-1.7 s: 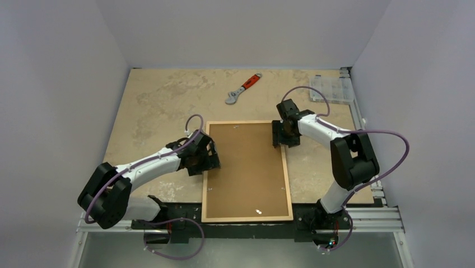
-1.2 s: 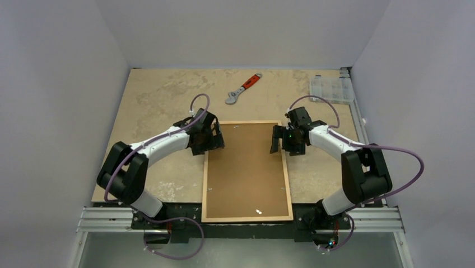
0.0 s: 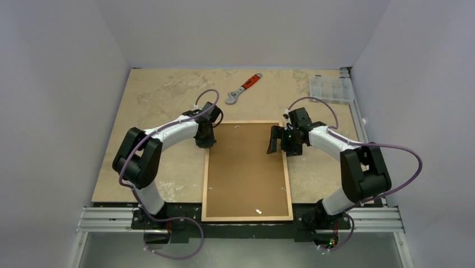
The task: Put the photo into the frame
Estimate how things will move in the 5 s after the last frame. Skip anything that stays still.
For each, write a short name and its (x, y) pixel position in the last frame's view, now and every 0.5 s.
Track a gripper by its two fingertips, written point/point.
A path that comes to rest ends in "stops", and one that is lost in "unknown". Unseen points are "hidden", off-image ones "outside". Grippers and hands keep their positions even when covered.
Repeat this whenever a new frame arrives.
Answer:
wooden picture frame with photo: (247, 170) (250, 167) (253, 162) (256, 157) (257, 155) (257, 155) (257, 154) (265, 159) stops
robot's left gripper: (208, 147)/(209, 147) (203, 159)/(213, 156) (206, 171)/(209, 170) (217, 151)/(218, 152) (203, 148)/(222, 146) (200, 192)/(217, 187) (208, 193)/(221, 188) (211, 168)/(212, 167) (206, 145)/(219, 141) (216, 178)/(229, 173) (218, 164)/(219, 164)

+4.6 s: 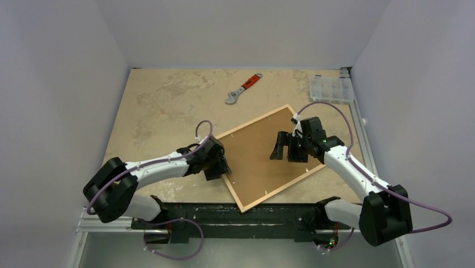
wooden picture frame with photo: (266, 155) (265, 155) (260, 153) (260, 153) (260, 153) (254, 166) (252, 169) (252, 170) (252, 170) (250, 168) (247, 165)
robot's left gripper: (221, 176)/(229, 172) (211, 160)/(212, 160) (196, 160)/(212, 159) (199, 169)/(214, 164) (207, 166)/(221, 161) (203, 184)/(218, 180) (193, 184)/(209, 181) (198, 182)/(199, 182) (195, 182)/(209, 179) (195, 173)/(209, 168) (188, 169)/(203, 163)
robot's right gripper: (271, 157)/(287, 159) (272, 157)/(287, 159) (279, 149)/(298, 152) (298, 139)/(316, 148) (292, 145)/(309, 153) (288, 155)/(304, 163) (285, 159)/(301, 168) (285, 158)/(301, 167) (285, 158)/(301, 167) (281, 159)/(297, 165) (283, 150)/(301, 154)

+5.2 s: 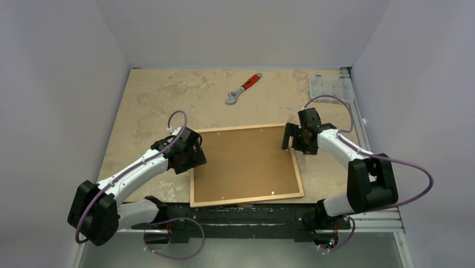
wooden picture frame with photo: (245, 164) (245, 164) (245, 164) (239, 163) (232, 163) (227, 162) (226, 162) (225, 162) (224, 158) (222, 153) (216, 151)
robot's left gripper: (188, 169)/(203, 163) (192, 169)/(206, 163) (192, 169)/(207, 163) (192, 169)/(207, 163) (199, 159)/(214, 155) (194, 146)/(210, 142) (197, 169)/(218, 169) (215, 180)/(236, 187) (239, 181)/(258, 196) (232, 176)/(247, 191) (230, 176)/(237, 182)
robot's right gripper: (284, 147)/(303, 152) (285, 150)/(299, 152) (291, 149)/(292, 150) (282, 149)/(294, 151) (278, 156)/(292, 159) (263, 155)/(277, 157) (273, 168)/(287, 169) (277, 177)/(279, 177) (277, 167)/(278, 167) (275, 163)/(276, 163) (272, 162)/(273, 162)

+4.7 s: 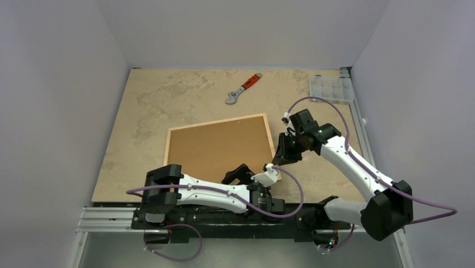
wooden picture frame with photo: (220, 153) (214, 149) (209, 143) (205, 138) (210, 137) (216, 140) (219, 142) (219, 145) (214, 146) (205, 148) (198, 142)
robot's left gripper: (228, 174)/(243, 186) (227, 177)/(229, 179) (224, 173)/(226, 175) (213, 168)/(216, 171) (211, 170)/(215, 174) (215, 175)/(218, 179) (217, 178)/(220, 182) (217, 180)/(220, 184) (214, 170)/(225, 183) (211, 153)/(232, 170) (198, 147)/(217, 161)
robot's right gripper: (274, 163)/(275, 164) (267, 155)/(268, 155) (262, 153)/(273, 154) (265, 131)/(276, 125) (266, 141)/(274, 121) (266, 164)/(266, 138) (252, 175)/(246, 154) (245, 165)/(243, 160) (248, 167)/(246, 163) (246, 166)/(245, 162) (240, 160)/(240, 155)

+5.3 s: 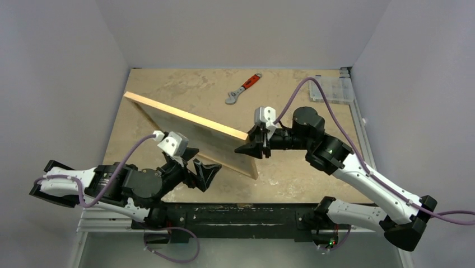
wooden picture frame with photo: (196, 136) (212, 137) (220, 141) (224, 145) (225, 148) (226, 149) (226, 149) (229, 150) (236, 152) (239, 152) (235, 154)
robot's left gripper: (202, 151)/(221, 165) (204, 157)/(224, 170) (210, 166)/(234, 173) (205, 173)/(227, 172) (193, 183)/(213, 176) (190, 186)/(210, 177) (196, 183)/(212, 175) (202, 178)/(211, 175) (203, 177)/(209, 175) (204, 166)/(211, 165) (231, 155)/(240, 155)
robot's right gripper: (235, 149)/(235, 145) (255, 150)/(256, 149) (267, 153)/(268, 153) (271, 158)/(272, 160) (271, 162)/(278, 167) (276, 152)/(290, 157) (274, 140)/(288, 145) (269, 152)/(280, 153) (276, 171)/(284, 172) (274, 180)/(282, 181) (260, 198)/(269, 198)

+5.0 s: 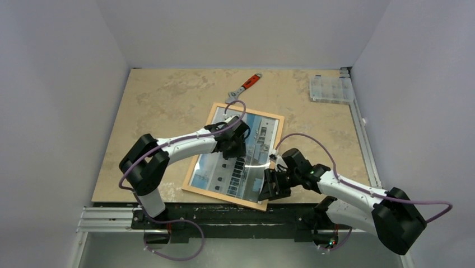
wooden picture frame with photo: (235, 155) (232, 154) (232, 154) (232, 154) (232, 154) (235, 152) (240, 153) (249, 157) (256, 159) stops
robot's left gripper: (235, 155)/(243, 155) (237, 155)/(251, 153) (206, 178)/(224, 172) (197, 195)/(211, 186) (198, 194)/(207, 187) (201, 189)/(208, 184) (199, 185)/(207, 182) (200, 179)/(208, 179) (209, 153)/(210, 152) (198, 163)/(212, 159) (207, 178)/(216, 173)
robot's right gripper: (259, 199)/(268, 199) (252, 193)/(262, 193) (249, 177)/(261, 177) (256, 168)/(269, 168) (257, 166)/(270, 167) (258, 164)/(271, 164) (262, 161)/(275, 162) (265, 160)/(277, 162) stops

